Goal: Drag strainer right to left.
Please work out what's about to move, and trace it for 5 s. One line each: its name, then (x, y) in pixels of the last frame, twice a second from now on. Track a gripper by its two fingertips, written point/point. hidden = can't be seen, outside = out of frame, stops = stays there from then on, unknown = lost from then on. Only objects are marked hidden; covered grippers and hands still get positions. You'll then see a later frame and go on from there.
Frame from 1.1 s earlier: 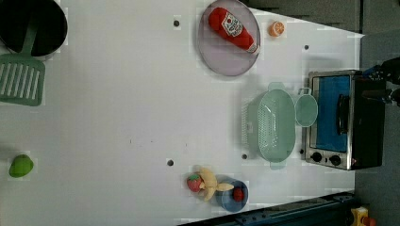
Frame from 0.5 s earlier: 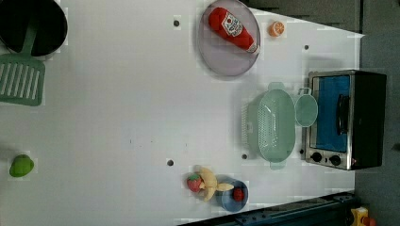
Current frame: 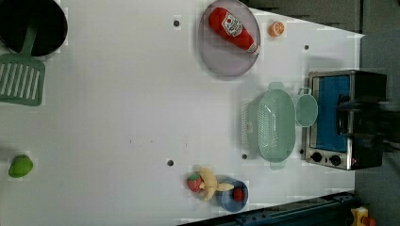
green oval strainer: (271, 125) (271, 125) (270, 125) (268, 124) (253, 123) (239, 125) (224, 127) (202, 126) (182, 127) (164, 127) (148, 127)
black robot gripper: (337, 107)/(344, 135) (292, 111)/(298, 138) (258, 114)/(262, 139) (256, 114)/(258, 138) (242, 113)/(244, 137) (225, 114)/(228, 138) (209, 115)/(211, 140) (184, 112)/(186, 140) (161, 113)/(164, 142) (139, 113)/(141, 144) (122, 119)/(127, 151)

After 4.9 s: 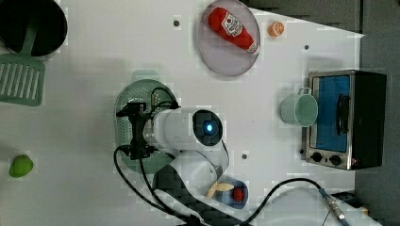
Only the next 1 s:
black robot gripper: (117, 114)/(121, 147) (154, 122)/(163, 156) (256, 87)/(269, 125)

